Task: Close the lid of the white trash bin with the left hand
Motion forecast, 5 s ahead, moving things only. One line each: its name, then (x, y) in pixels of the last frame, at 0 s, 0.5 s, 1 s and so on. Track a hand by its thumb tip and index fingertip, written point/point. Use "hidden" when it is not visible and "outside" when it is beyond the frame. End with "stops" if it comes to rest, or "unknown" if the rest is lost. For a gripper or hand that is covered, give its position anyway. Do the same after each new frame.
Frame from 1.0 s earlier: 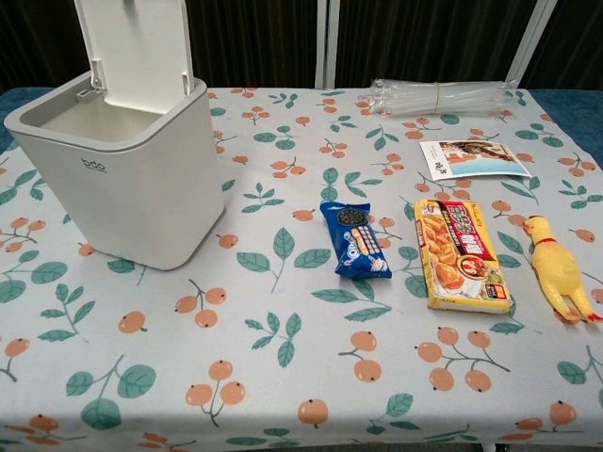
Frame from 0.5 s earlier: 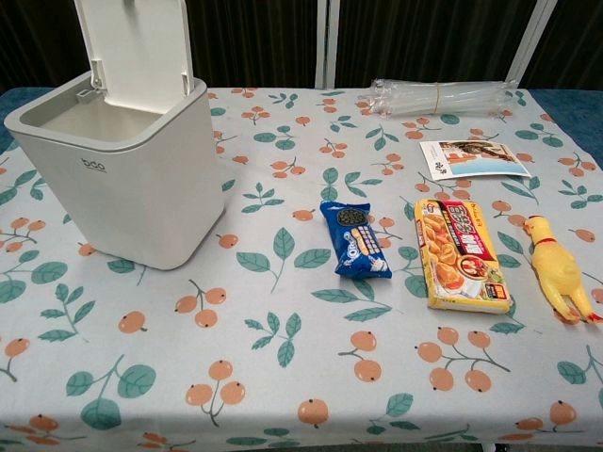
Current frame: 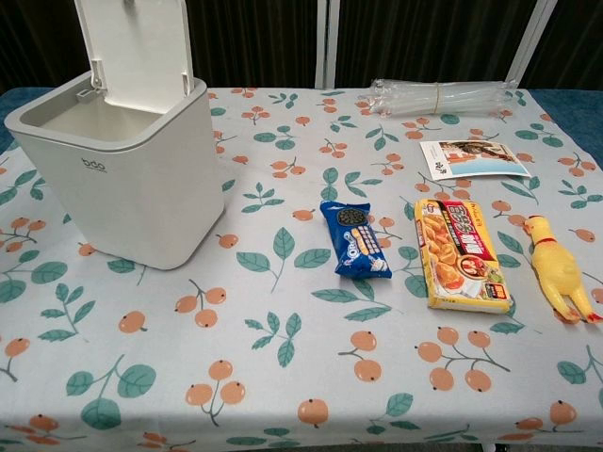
white trash bin lid: (138, 45) (138, 45) (138, 45) (136, 45) (125, 44) (106, 51) (101, 86) (105, 102) (109, 107) stops
left black robot hand: outside outside outside outside outside outside (36, 32)/(66, 80) (38, 51)/(69, 93) (46, 72)/(77, 105) (53, 82)/(83, 111) outside

